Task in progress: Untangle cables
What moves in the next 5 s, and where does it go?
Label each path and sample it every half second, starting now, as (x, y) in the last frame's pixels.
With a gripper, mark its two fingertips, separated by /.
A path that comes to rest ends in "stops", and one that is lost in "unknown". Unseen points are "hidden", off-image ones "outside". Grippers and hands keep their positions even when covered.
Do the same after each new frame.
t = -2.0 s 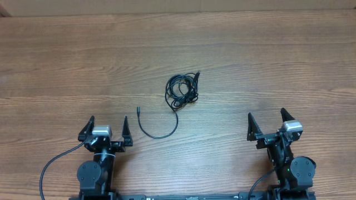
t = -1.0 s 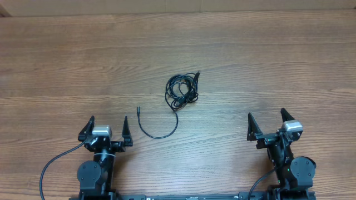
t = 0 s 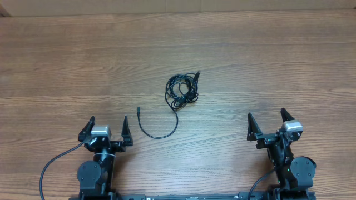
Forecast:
black cable with silver plug: (176, 101) (176, 101) (176, 101) (176, 101) (176, 101) (176, 101) (176, 101) (180, 100) (189, 102) (194, 103) (198, 102)
thin black cable: (182, 89) (182, 89) (182, 89) (182, 89) (182, 89) (182, 89) (184, 88) (191, 81) (202, 78) (192, 78) (164, 88)
looped black cable: (183, 89) (183, 89) (183, 89) (183, 89) (183, 89) (183, 89) (184, 87) (192, 82) (205, 85) (203, 87) (187, 90)
robot's left gripper: (95, 117)/(125, 117) (96, 120)/(125, 119) (98, 120)/(127, 118) (99, 108)/(128, 104) (125, 77)/(149, 76) (168, 90)/(188, 102) (177, 96)/(177, 96) (194, 78)/(194, 78) (206, 74)/(207, 74) (173, 73)/(173, 73) (130, 81)/(140, 78)
robot's right gripper: (251, 114)/(280, 109) (253, 114)/(281, 112) (256, 110)/(285, 110) (252, 100)/(280, 102) (239, 92)/(264, 93) (239, 92)/(263, 93) (239, 91)/(263, 91) (228, 85)/(245, 83) (203, 96)/(213, 94) (229, 101)/(229, 101) (243, 103)/(244, 104)

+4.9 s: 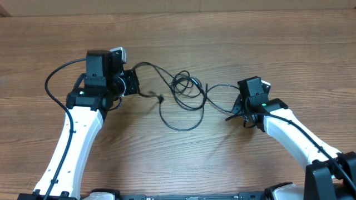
black cable with silver plug: (197, 102) (199, 99) (199, 98) (199, 98) (206, 102) (240, 95) (283, 93) (318, 101) (333, 104) stops
thin black cable: (165, 84) (160, 101) (160, 101) (160, 101) (164, 103) (152, 103) (145, 99) (147, 93) (151, 93) (156, 96) (157, 97)
looped black cable: (187, 90) (185, 92) (187, 92) (188, 92) (191, 99) (182, 100) (173, 98) (168, 97) (168, 92) (170, 83) (171, 79)
robot's left gripper: (135, 78)/(136, 78) (136, 83)/(151, 81) (160, 90)/(175, 89) (165, 95)/(181, 92) (172, 93)/(172, 93) (129, 101)/(129, 101) (121, 90)/(121, 90) (128, 75)/(128, 75) (162, 51)/(162, 51) (148, 73)/(157, 70) (137, 94)/(148, 90)
robot's right gripper: (245, 107)/(245, 107) (221, 94)/(233, 96) (216, 92)/(232, 95) (219, 94)/(223, 95) (237, 110)/(237, 110) (313, 89)/(313, 89) outside outside (329, 68)/(344, 91) (254, 70)/(276, 78) (206, 93)/(225, 96)

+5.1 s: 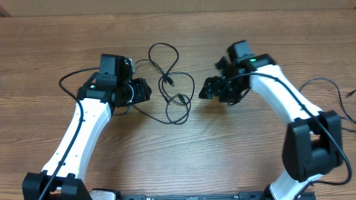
thin black cable: (157, 97) (157, 97) (157, 98) (165, 99) (179, 101) (187, 103) (188, 104) (188, 104) (224, 44) (257, 29) (286, 29)
looped black cable: (171, 79) (171, 79) (171, 81) (176, 84) (177, 85) (177, 85) (177, 85) (177, 85) (180, 85) (201, 88) (226, 92)
robot's left gripper: (139, 94)/(151, 91) (136, 97)/(146, 95) (135, 97)/(145, 95) (134, 97)/(145, 95) (134, 99)/(144, 96) (130, 99)/(141, 96) (129, 98)/(140, 95) (126, 99)/(138, 95) stops
robot's right gripper: (200, 98)/(217, 100) (185, 108)/(198, 107) (190, 118)/(190, 118) (183, 97)/(183, 97) (242, 90)/(243, 90) (218, 76)/(246, 83) (191, 98)/(214, 101) (194, 108)/(194, 108) (233, 31)/(233, 31) outside outside

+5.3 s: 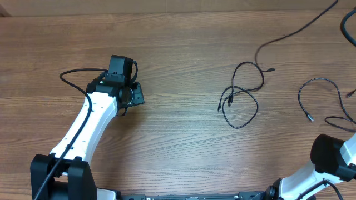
thin black cable: (303, 29) (333, 54) (300, 84) (302, 90) stops
looped black cable: (241, 95) (241, 95) (241, 95) (241, 95) (241, 95) (241, 95) (241, 95) (222, 97) (205, 97) (242, 76) (300, 72)
robot's right gripper: outside outside (337, 30)/outside (283, 60)/(306, 72) (233, 88)/(249, 93) (221, 89)/(235, 93) (225, 91)/(237, 95) (216, 94)/(216, 94) (194, 102)/(194, 102) (220, 75)/(220, 75) (327, 44)/(327, 44)

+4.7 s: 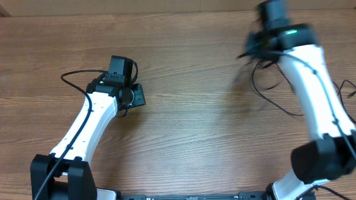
looped black cable: (258, 68) (328, 75) (308, 106) stops
robot's left gripper: (127, 101)/(141, 98) (127, 101)/(141, 97) (122, 90)/(145, 86) (102, 116)/(130, 109) (93, 119)/(124, 111) (81, 129)/(114, 123) (85, 148)/(117, 141) stops
robot's right gripper: (261, 49)/(261, 49) (323, 50)/(335, 58) (263, 41)/(290, 49) (241, 71)/(270, 76) (251, 79)/(281, 84) (266, 104)/(299, 108) (265, 107)/(298, 111) (269, 109)/(302, 114) (272, 110)/(305, 110) (271, 107)/(303, 104) (250, 113)/(279, 108)

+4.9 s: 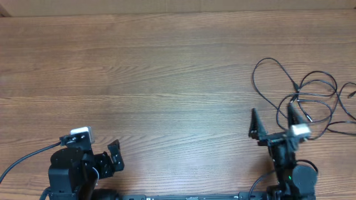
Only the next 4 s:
robot's left gripper: (85, 149)/(118, 142) (85, 149)/(118, 142) (85, 149)/(118, 142) (85, 149)/(118, 142) (88, 128)/(119, 124) (96, 109)/(129, 113) (105, 115)/(134, 120) stops
robot's right gripper: (254, 110)/(285, 105) (247, 115)/(276, 109) stops

